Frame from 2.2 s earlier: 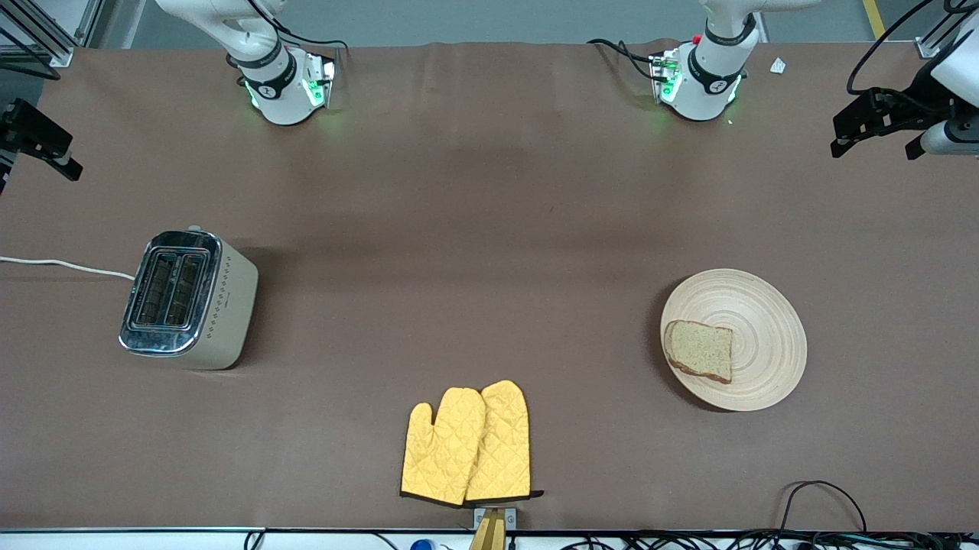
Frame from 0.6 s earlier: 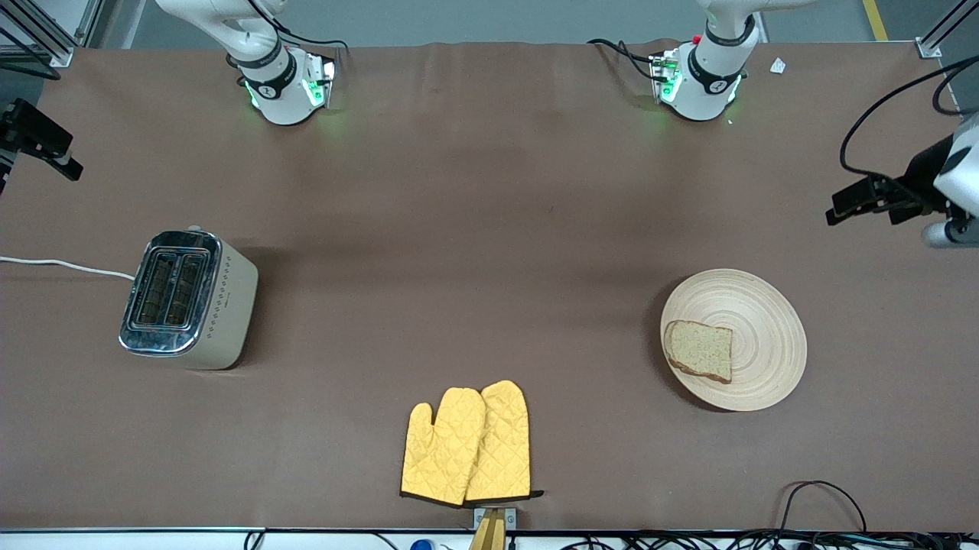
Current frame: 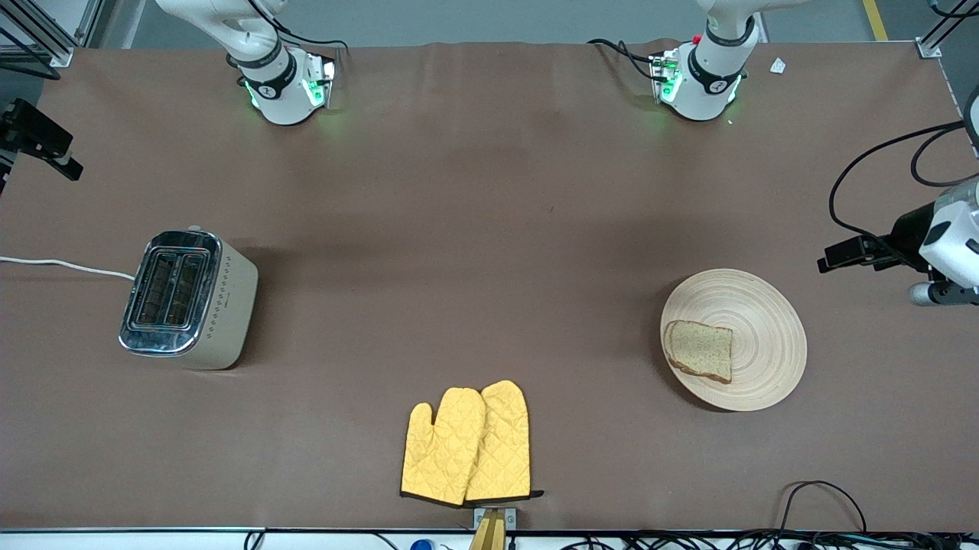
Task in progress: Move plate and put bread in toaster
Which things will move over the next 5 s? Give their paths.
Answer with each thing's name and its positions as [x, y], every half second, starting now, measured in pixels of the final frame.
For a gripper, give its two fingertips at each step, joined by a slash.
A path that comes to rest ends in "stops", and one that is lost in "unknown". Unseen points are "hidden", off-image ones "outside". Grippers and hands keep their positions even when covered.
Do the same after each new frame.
round wooden plate: [733, 339] [733, 339] [733, 339] [733, 339] [733, 339] [733, 339] [731, 338] [727, 336] [713, 334] [662, 330] [588, 325]
slice of bread: [699, 350] [699, 350] [699, 350] [699, 350] [699, 350] [699, 350] [696, 348] [691, 344] [677, 341] [625, 335] [551, 330]
robot's left gripper: [822, 266]/[872, 265] [832, 290]/[871, 295] [835, 306]/[864, 314] [826, 319]/[849, 329] [809, 327]/[826, 340] [800, 332]/[813, 345] [790, 336]/[800, 346] [785, 341]/[787, 343] [776, 337]/[777, 338] [730, 339]/[731, 340] [652, 338]/[653, 339]
robot's right gripper: [6, 178]/[78, 176] [6, 178]/[78, 176] [4, 178]/[76, 176] [6, 179]/[78, 178] [6, 180]/[78, 178] [7, 180]/[78, 178] [10, 188]/[77, 189] [10, 194]/[77, 199] stops

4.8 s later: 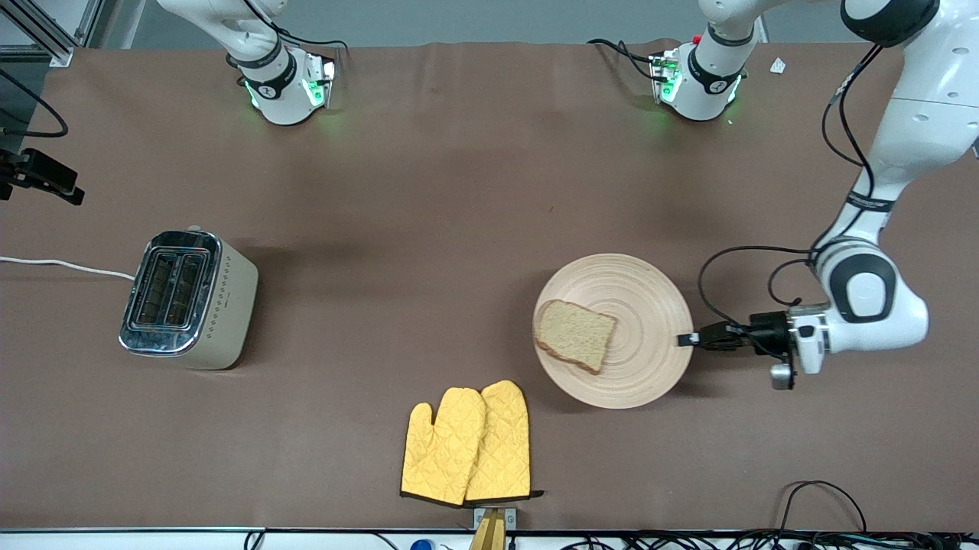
round wooden plate: [613, 330] [534, 315] [483, 308] [472, 303] stops
slice of bread: [575, 335] [499, 321] [450, 316] [440, 310] stops
robot's left gripper: [679, 341]/[680, 343] [596, 324]/[598, 325] [528, 307]/[531, 308] [531, 305]/[533, 306] [529, 305]/[537, 308] [573, 334]/[591, 337] [671, 357]/[691, 359] [793, 337]/[822, 339] [842, 283]/[896, 282] [874, 210]/[943, 207] [844, 166]/[913, 164]
robot's right gripper: [12, 194]/[79, 199] [12, 195]/[79, 200] [12, 195]/[79, 200] [12, 195]/[80, 200] [25, 200]/[92, 203] [179, 252]/[232, 251] [318, 280]/[363, 285] [366, 288]/[407, 297] [385, 296]/[422, 304] [392, 298]/[425, 305] [398, 296]/[428, 302]

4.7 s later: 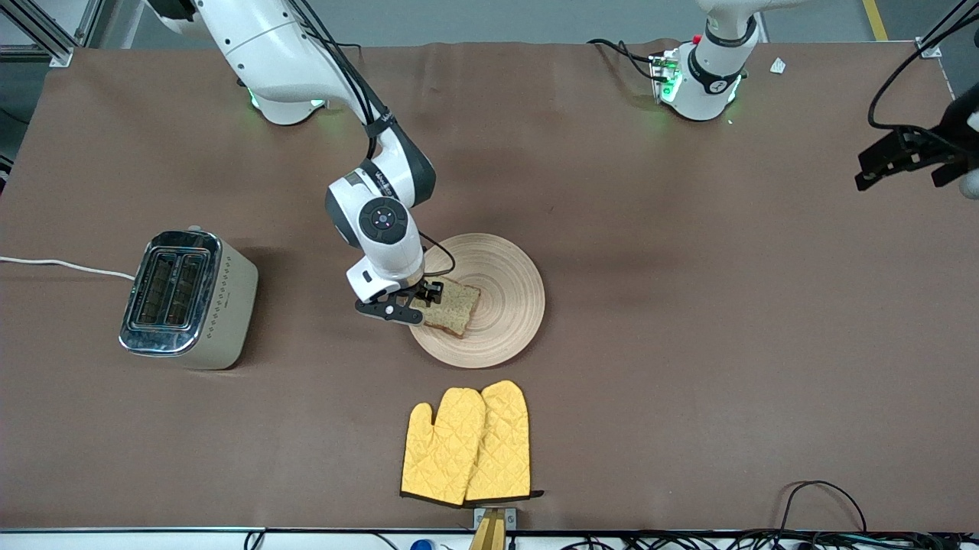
slice of bread: [444, 304] [444, 304] [444, 304] [443, 304] [443, 305] [442, 305] [434, 304] [421, 300] [370, 302] [306, 305] [241, 301]
robot's left gripper: [862, 185]/[931, 182] [838, 167]/[906, 165] [836, 172]/[903, 170] [837, 173]/[904, 172] stops
robot's right gripper: [395, 296]/[427, 303] [402, 298]/[428, 303] [404, 299]/[425, 304] [404, 300]/[423, 304] [406, 301]/[420, 304] [412, 302]/[415, 303] [407, 300]/[410, 301] [394, 288]/[398, 289] [336, 277]/[340, 278] [269, 288]/[273, 289] [204, 280]/[209, 281]

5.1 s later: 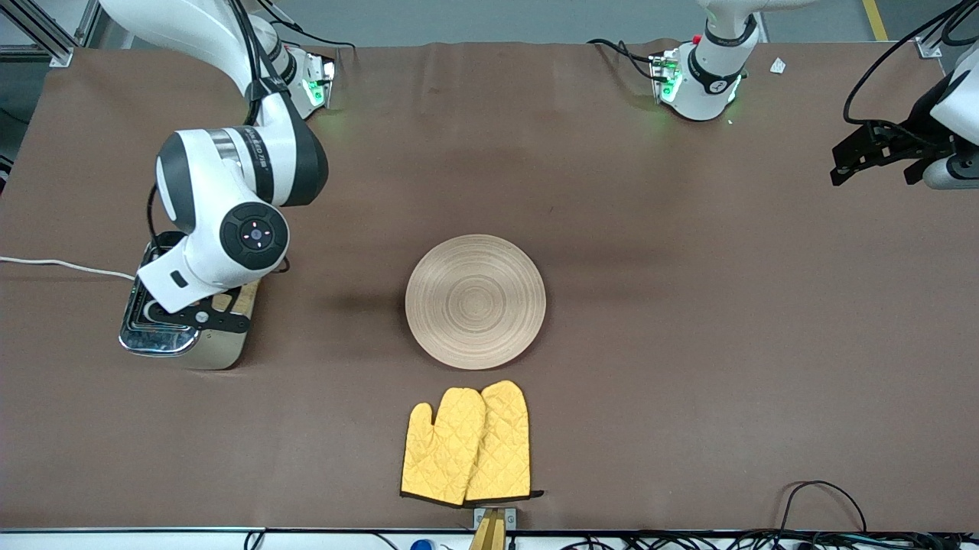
slice of bread: [225, 299] [179, 265] [157, 258] [155, 266] [156, 271] [157, 276] [159, 280] [164, 283] [169, 289] stops
robot's right gripper: [189, 274]/[193, 275] [146, 250]/[151, 251] [136, 260]/[141, 260] [130, 267]/[134, 267] [129, 272]/[133, 272] [136, 279]/[140, 279] [137, 281]/[141, 282] [143, 284]/[149, 285] [143, 284]/[158, 287] [136, 283]/[164, 288] [125, 284]/[174, 293]

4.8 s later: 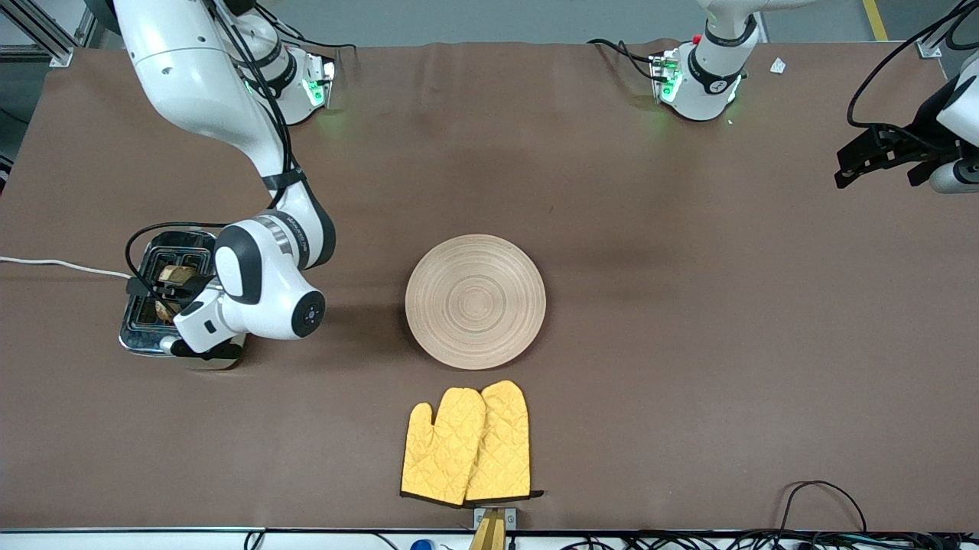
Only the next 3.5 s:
robot's right gripper: [128, 284]/[172, 292] [131, 285]/[183, 295] [127, 259]/[187, 276] [135, 225]/[199, 246] [150, 225]/[214, 249] [82, 230]/[150, 253] [30, 211]/[100, 223] [3, 195]/[74, 197]

